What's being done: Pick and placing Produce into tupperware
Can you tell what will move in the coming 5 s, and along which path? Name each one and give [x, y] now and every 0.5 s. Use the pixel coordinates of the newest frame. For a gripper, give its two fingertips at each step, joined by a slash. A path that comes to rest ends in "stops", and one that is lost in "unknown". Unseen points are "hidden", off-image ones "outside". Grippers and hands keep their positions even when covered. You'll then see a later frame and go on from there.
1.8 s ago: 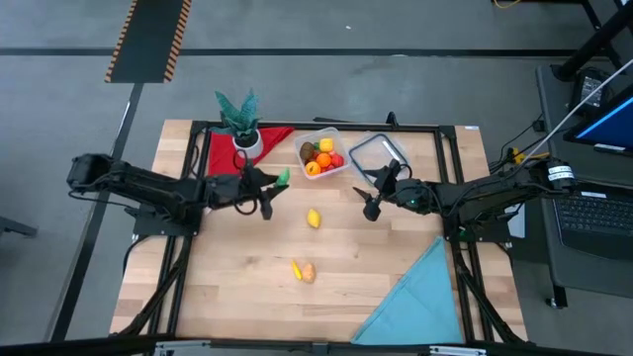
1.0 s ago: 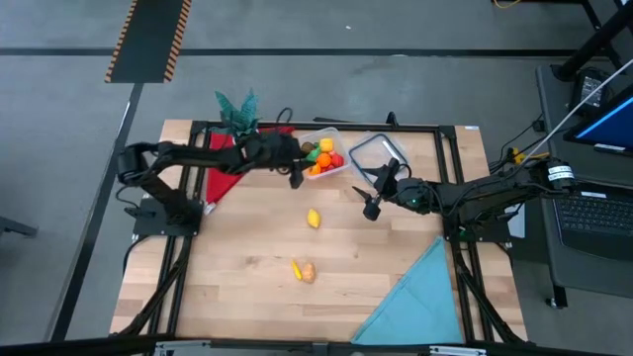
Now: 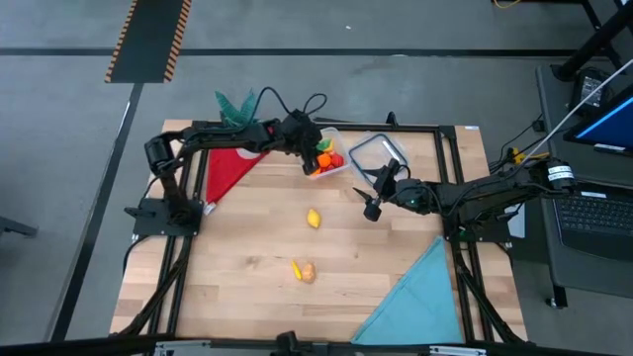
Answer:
robot's left gripper: [320, 146]/[322, 152] [319, 146]/[321, 153] [318, 143]/[321, 152] [308, 150]/[310, 161] [283, 185]/[285, 197] [271, 200]/[271, 212] [268, 207]/[268, 218] [262, 208]/[261, 220] stops
robot's right gripper: [353, 188]/[362, 171] [354, 189]/[362, 172] [354, 189]/[362, 172] [355, 200]/[360, 182] [351, 199]/[356, 181] [344, 201]/[351, 183] [325, 216]/[331, 197] [305, 216]/[319, 203] [306, 210]/[322, 202] [308, 217]/[324, 210] [308, 220]/[324, 214]

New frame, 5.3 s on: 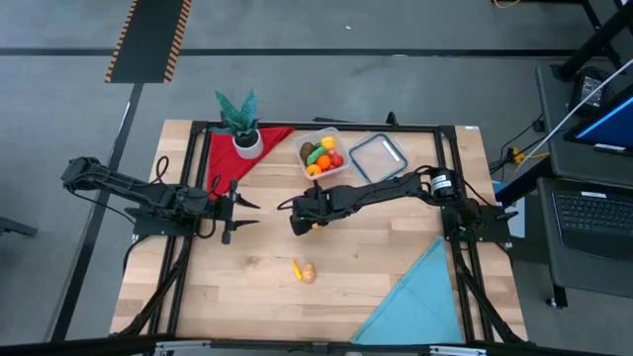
yellow toy lemon: [314, 218] [314, 218] [314, 218] hidden hidden hidden hidden hidden [360, 174] [356, 166] [350, 155]
robot's right gripper: [305, 221]/[321, 216] [307, 224]/[323, 218] [308, 223]/[323, 216] [310, 220]/[323, 215] [311, 219]/[322, 213] [311, 213]/[321, 205] [328, 184]/[337, 174] [347, 184]/[356, 175] [351, 180]/[357, 170] [352, 182]/[355, 169] [355, 168]/[361, 158]

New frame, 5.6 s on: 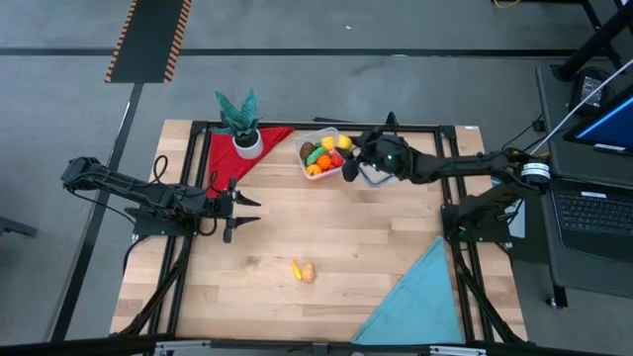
yellow toy lemon: [344, 142] [335, 134] [328, 140] [328, 144] [327, 148] [329, 149] stops
robot's right gripper: [337, 147]/[344, 138] [327, 138]/[334, 128] [323, 148]/[329, 138] [324, 151]/[330, 141] [323, 161]/[329, 152] [324, 159]/[332, 146] [327, 157]/[335, 144] [327, 153]/[337, 140] [320, 156]/[328, 142] [333, 181]/[337, 164] [337, 192]/[339, 175]

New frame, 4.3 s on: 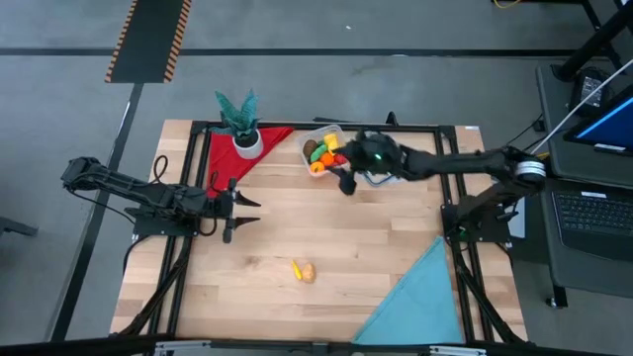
robot's left gripper: [262, 206]/[261, 218] [262, 208]/[261, 220] [260, 223]/[256, 234] [268, 224]/[266, 233] [279, 234]/[276, 244] [290, 243]/[285, 252] [297, 255]/[292, 262] [298, 265]/[293, 272] [297, 269]/[293, 275] [295, 272]/[294, 273] [290, 270]/[290, 270]
robot's right gripper: [325, 166]/[331, 151] [337, 185]/[341, 169] [338, 203]/[337, 186] [339, 208]/[338, 193] [341, 218]/[338, 202] [343, 221]/[340, 206] [345, 227]/[341, 211] [347, 236]/[342, 221] [349, 246]/[343, 229] stops

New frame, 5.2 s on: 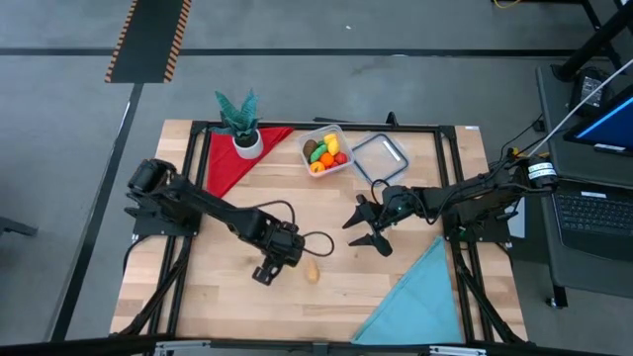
yellow toy banana: hidden [276, 224] [275, 217] [273, 207] [272, 197] [272, 186] [272, 175] [276, 164] [296, 153] [305, 149] [313, 145]
robot's left gripper: [287, 264]/[287, 264] [278, 230]/[278, 230] [278, 222]/[278, 222] [275, 221]/[275, 221] [278, 199]/[278, 199] [275, 175]/[275, 175] [274, 171]/[274, 171] [279, 165]/[279, 166] [299, 154]/[299, 154] [312, 148]/[312, 149] [320, 142]/[320, 142]
robot's right gripper: [349, 246]/[343, 229] [349, 246]/[343, 230] [348, 245]/[342, 228] [347, 244]/[341, 227] [345, 239]/[340, 222] [344, 237]/[339, 220] [344, 237]/[339, 220] [344, 237]/[339, 220] [341, 225]/[338, 208] [362, 210]/[359, 192] [372, 212]/[369, 195]

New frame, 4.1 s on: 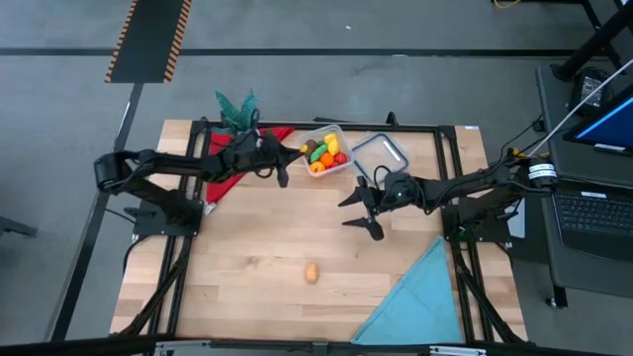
yellow toy banana: [300, 151] [307, 148] [314, 145] [321, 141] [325, 143] [327, 148] [329, 155] [330, 162] stops
robot's left gripper: [302, 153]/[302, 153] [314, 148]/[314, 148] [320, 140]/[320, 140] [320, 142]/[320, 142] [326, 147]/[326, 147] [326, 153]/[326, 153] [327, 155]/[327, 157] [330, 153]/[330, 160] [324, 171]/[323, 176] [305, 189]/[305, 193] [284, 218]/[283, 221]
robot's right gripper: [342, 224]/[338, 207] [367, 211]/[364, 193] [372, 212]/[369, 195] [372, 212]/[369, 195] [372, 215]/[370, 199] [372, 215]/[370, 199] [372, 216]/[370, 200] [372, 216]/[370, 200] [372, 215]/[370, 200] [371, 230]/[366, 212] [360, 244]/[354, 225]

